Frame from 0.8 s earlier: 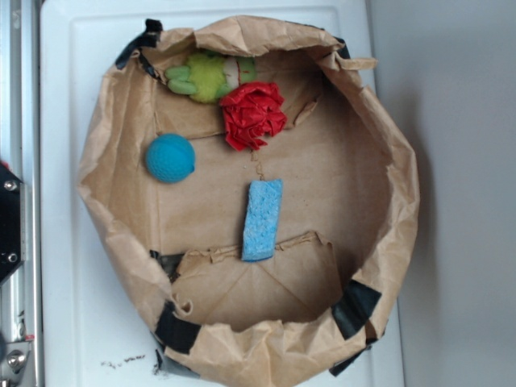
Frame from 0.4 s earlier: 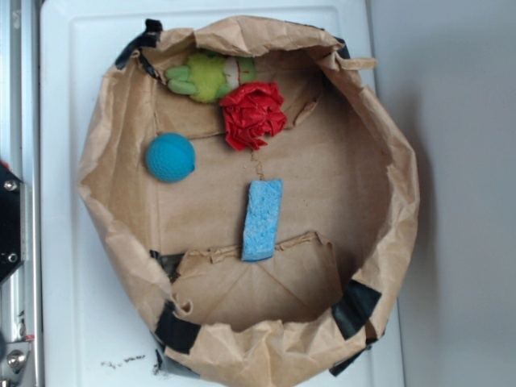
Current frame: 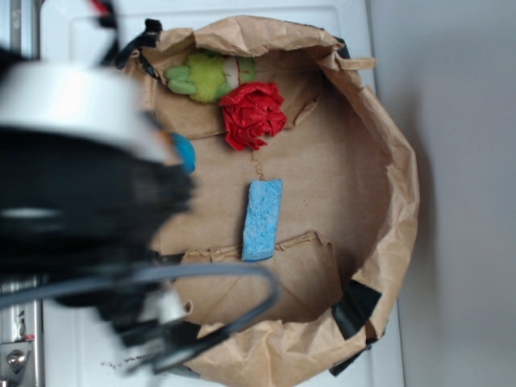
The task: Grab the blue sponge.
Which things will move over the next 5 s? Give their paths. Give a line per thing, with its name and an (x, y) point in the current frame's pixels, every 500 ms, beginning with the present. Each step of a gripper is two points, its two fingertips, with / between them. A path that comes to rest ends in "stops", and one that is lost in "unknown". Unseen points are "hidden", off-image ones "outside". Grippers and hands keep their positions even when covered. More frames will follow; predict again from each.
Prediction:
blue sponge: (262, 220) (262, 220) (262, 220) (262, 220) hidden (262, 220) (266, 222) hidden hidden (256, 223) (231, 198)
robot's right gripper: (89, 198)/(126, 320) (222, 158)/(288, 240) (224, 159)/(289, 234) (186, 180)/(248, 235) (210, 208)/(280, 249) (216, 220)/(282, 259) (225, 228)/(288, 264) (239, 236)/(290, 263) (252, 242)/(281, 258) (262, 242)/(286, 256) (255, 222)/(274, 236)

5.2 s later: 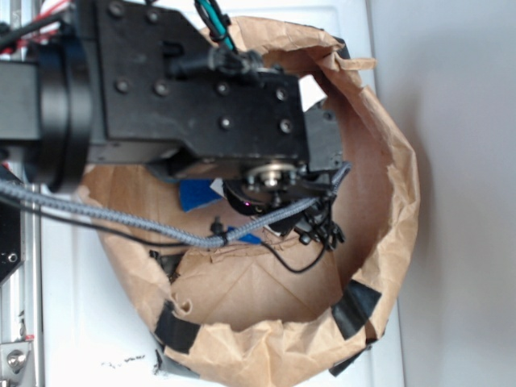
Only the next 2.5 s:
blue sponge: (218, 186) (218, 187) (218, 187) (218, 187) (215, 184) (208, 176)
blue dimpled ball: (170, 157) (170, 157) hidden hidden hidden (177, 132)
robot's right gripper: (256, 220)/(274, 233) (257, 216)/(276, 230) (230, 194)/(272, 232) (221, 176)/(272, 228) (229, 149)/(258, 211) (231, 151)/(252, 200)

